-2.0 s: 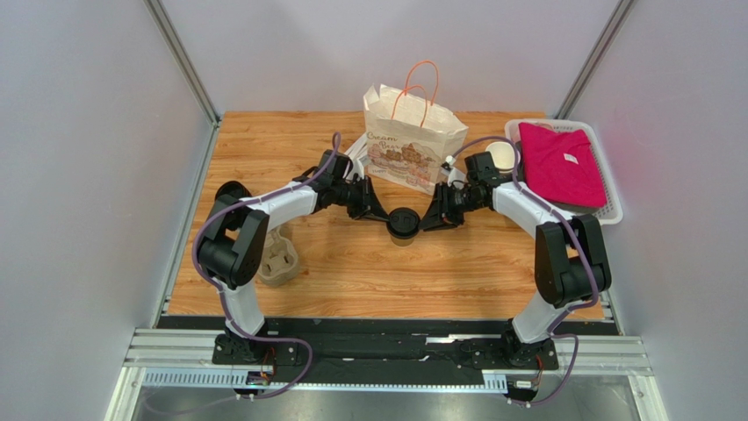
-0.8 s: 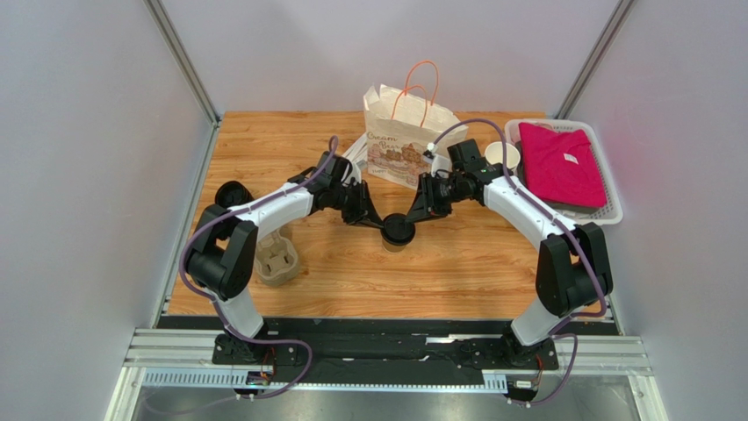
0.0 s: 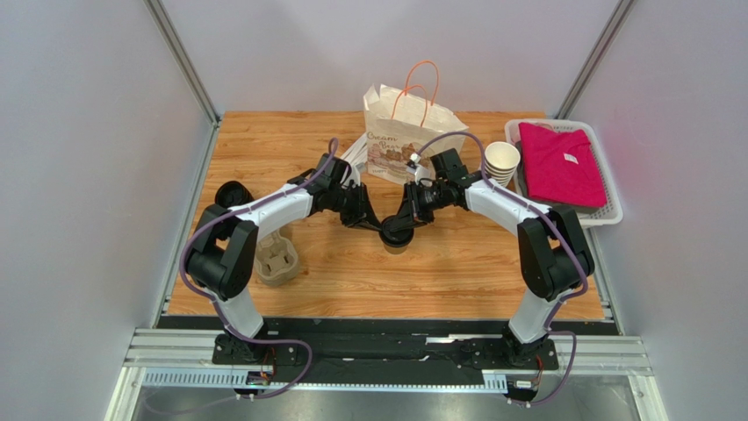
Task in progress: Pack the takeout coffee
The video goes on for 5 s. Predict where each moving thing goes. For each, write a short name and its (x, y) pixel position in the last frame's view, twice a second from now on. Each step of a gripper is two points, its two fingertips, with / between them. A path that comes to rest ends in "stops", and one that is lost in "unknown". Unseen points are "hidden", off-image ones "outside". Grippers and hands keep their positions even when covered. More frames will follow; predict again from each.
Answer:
robot's left gripper: (380, 228)/(381, 228) (375, 219)/(377, 218) (380, 230)/(381, 230) (375, 218)/(377, 218) (385, 217)/(389, 216) (398, 225)/(402, 224) (399, 228)/(402, 227) (400, 227)/(403, 226) (400, 226)/(400, 226) (399, 225)/(399, 225) (397, 220)/(403, 219)
robot's right gripper: (391, 228)/(393, 228) (392, 228)/(393, 228) (392, 228)/(393, 229) (391, 228)/(393, 229) (399, 216)/(402, 217) (416, 235)/(418, 236) (419, 234)/(421, 236) (415, 237)/(418, 239) (414, 238)/(415, 238) (412, 236)/(415, 238) (413, 230)/(428, 230)

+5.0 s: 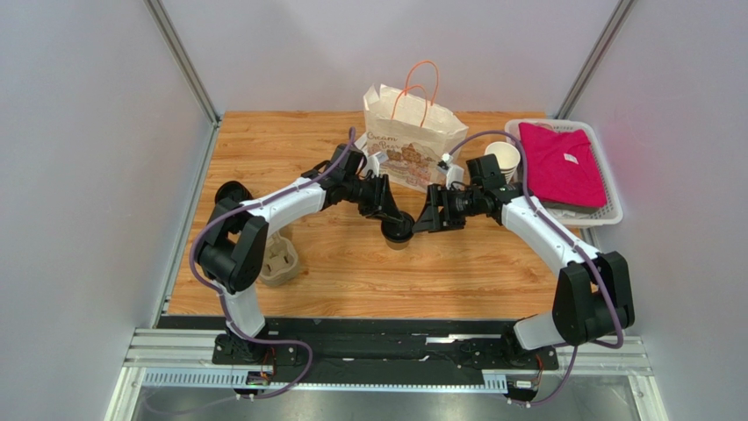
coffee cup with black lid: (397, 230) (392, 229) (386, 227) (354, 217) (341, 210) (324, 206) (316, 205) stops
robot's left gripper: (397, 220)/(403, 219) (367, 180)/(380, 176) (300, 171)/(313, 163) (275, 180)/(288, 170) (266, 183)/(279, 173) (255, 186)/(269, 176) (241, 205)/(255, 194) (233, 238)/(244, 228) (238, 240)/(247, 232) (247, 239)/(256, 233) (245, 230)/(262, 219)
robot's right gripper: (413, 230)/(428, 230) (412, 238)/(429, 227) (391, 242)/(403, 226) (361, 230)/(371, 213) (346, 226)/(357, 210) (323, 221)/(335, 206) (322, 219)/(336, 201) (342, 191)/(360, 168) (374, 214)/(393, 194) (383, 188)/(405, 169) (412, 121)/(438, 96)

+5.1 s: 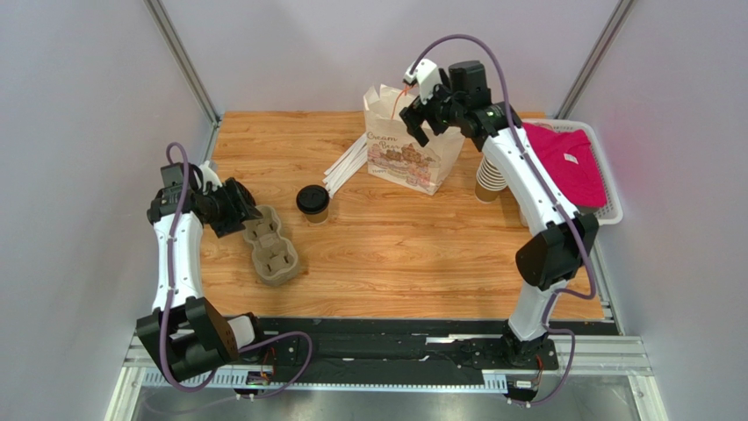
paper bag with orange handles: (411, 140) (411, 143) (405, 209) (429, 228) (458, 251) (465, 272) (451, 261) (441, 274) (427, 213) (401, 280) (392, 272)
robot's left gripper: (245, 226)/(262, 215) (249, 192)/(264, 186) (284, 161)/(305, 167) (348, 187)/(363, 205) (372, 181)/(387, 197) (390, 180)/(398, 202) (402, 183)/(410, 205) (422, 199)/(425, 206) (393, 175)/(393, 175) (384, 199)/(384, 199) (376, 204)/(376, 204)
robot's right gripper: (411, 130)/(434, 104) (415, 144)/(415, 143) (432, 210)/(432, 210) (449, 240)/(448, 200) (467, 223)/(473, 210) (450, 228)/(450, 228) (434, 244)/(434, 244) (425, 249)/(425, 249) (438, 269)/(440, 239) (443, 290)/(444, 249) (439, 289)/(441, 247)

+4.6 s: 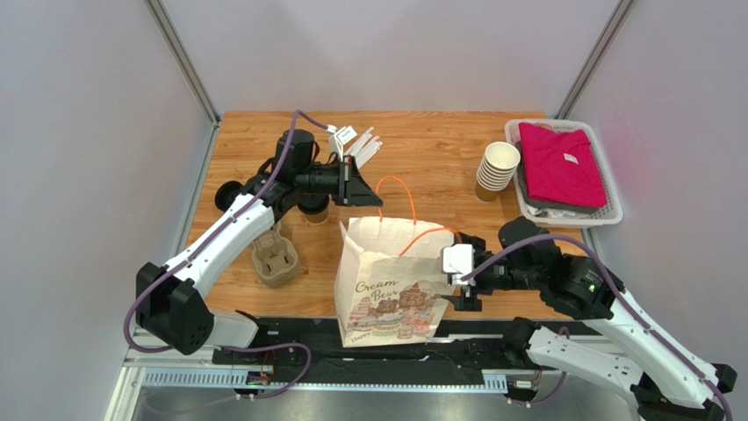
coffee cup with black lid: (313, 204) (313, 204) (313, 204) hidden hidden hidden hidden hidden (298, 197) stops
paper bag with orange handles: (395, 281) (391, 268) (387, 256) (380, 248) (374, 240) (375, 237) (390, 245) (405, 253) (413, 258) stops
robot's left gripper: (382, 203)/(382, 203) (376, 204)/(376, 204) (361, 197)/(361, 197) (360, 211)/(360, 211) (361, 204)/(361, 204) (363, 200)/(363, 200) (325, 198)/(340, 197) (244, 225)/(266, 229) (234, 202)/(249, 210) (241, 205)/(249, 211) (242, 207)/(250, 214)
robot's right gripper: (442, 296)/(443, 256) (430, 278)/(432, 235) (457, 207)/(488, 178) (422, 217)/(446, 204) (414, 211)/(436, 198) (423, 191)/(424, 190) (434, 187)/(434, 187) (445, 206)/(445, 206) (444, 205)/(444, 205) stops

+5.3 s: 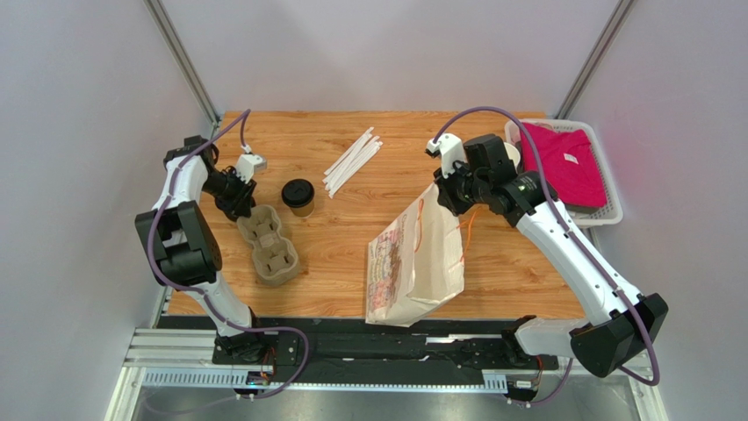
paper bag with orange handles: (416, 259) (418, 260) (418, 260) (418, 259) (415, 257) (415, 257) (415, 258) (415, 258) (411, 258) (395, 253) (398, 248)
cardboard cup carrier: (269, 244) (267, 239) (265, 230) (262, 223) (258, 218) (259, 219) (260, 218) (261, 216) (263, 209) (266, 187) (302, 149)
robot's left gripper: (247, 212)/(251, 216) (247, 208)/(247, 208) (244, 202)/(244, 202) (239, 191)/(239, 191) (233, 186)/(233, 186) (232, 191)/(236, 195) (230, 186)/(242, 194) (238, 196)/(240, 197) (237, 182)/(237, 182) (239, 165)/(239, 165) (256, 108)/(256, 108)
robot's right gripper: (440, 202)/(440, 202) (439, 202)/(439, 202) (439, 202)/(439, 202) (439, 202)/(439, 202) (440, 201)/(440, 201) (440, 202)/(440, 202) (440, 202)/(440, 202) (440, 202)/(440, 202) (439, 206)/(444, 202) (429, 203)/(442, 189) (426, 192)/(426, 192)

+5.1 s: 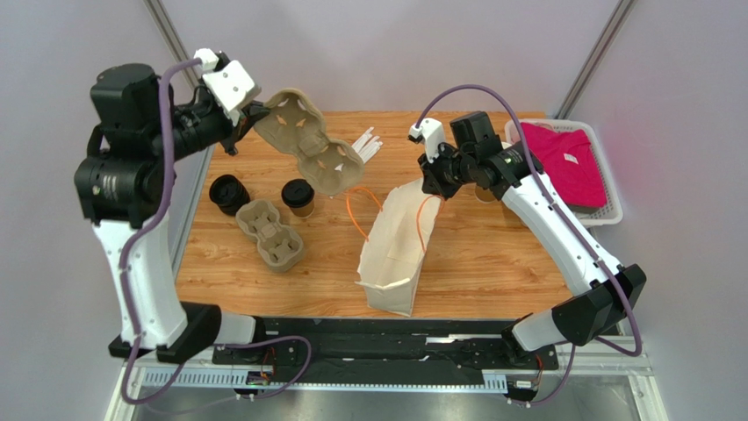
paper bag with orange handles: (399, 247) (413, 247) (422, 249) (424, 248) (424, 243) (424, 243) (419, 245) (418, 253) (406, 251) (411, 258) (411, 261)
cardboard cup carrier: (309, 142) (352, 160) (375, 157) (384, 159) (394, 186) (404, 208) (418, 214) (427, 227) (405, 218) (417, 235) (420, 240)
robot's left gripper: (267, 108)/(267, 108) (313, 117)/(313, 117) (336, 111)/(336, 111) (357, 136)/(357, 136) (362, 147)/(362, 147) (379, 170)/(379, 170) (391, 171)/(391, 171) (394, 197)/(394, 197) (376, 185)/(376, 185) (385, 205)/(385, 205) (386, 202)/(386, 202)

